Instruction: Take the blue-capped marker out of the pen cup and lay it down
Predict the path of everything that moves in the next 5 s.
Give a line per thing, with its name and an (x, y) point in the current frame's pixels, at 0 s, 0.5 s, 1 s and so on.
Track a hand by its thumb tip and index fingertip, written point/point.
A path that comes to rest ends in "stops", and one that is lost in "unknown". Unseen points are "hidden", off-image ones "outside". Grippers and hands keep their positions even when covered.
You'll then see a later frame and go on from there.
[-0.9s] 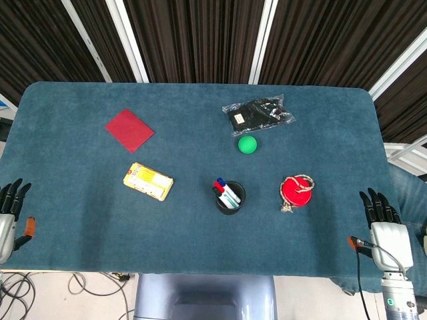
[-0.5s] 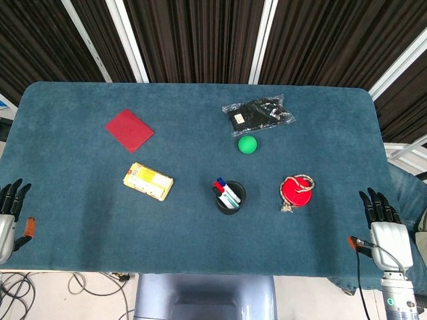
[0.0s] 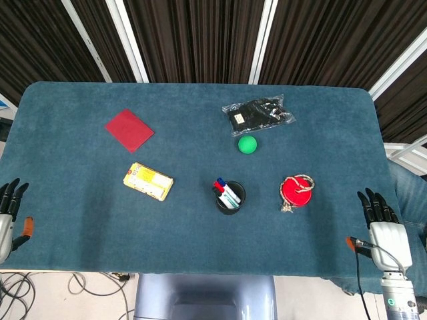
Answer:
left robot hand: (29, 217)/(28, 183) (29, 217)/(26, 183) (27, 217)/(23, 183) (25, 217)/(21, 183) (24, 217)/(19, 183) (23, 217)/(18, 183) (22, 216)/(16, 183) (21, 215)/(14, 182) (20, 215)/(13, 182) stops
right robot hand: (347, 238)/(358, 192) (338, 232)/(352, 183) (310, 210)/(314, 167) (280, 195)/(277, 160) (253, 192)/(245, 167) (239, 191)/(232, 171) (230, 188)/(223, 174) (225, 186)/(220, 177) stops

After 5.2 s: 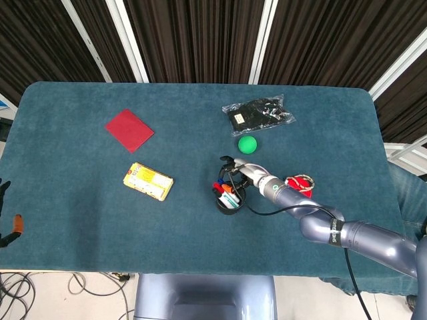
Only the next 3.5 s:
blue-capped marker: (230, 191) (244, 177) (266, 171) (264, 187) (251, 193) stops
right robot hand: (222, 185)/(220, 179) (241, 170)/(239, 163) (267, 163)/(264, 155) (268, 181)/(265, 166) (261, 197)/(257, 163) (279, 181)/(281, 136) (322, 196)/(330, 147) (346, 231)/(354, 185)

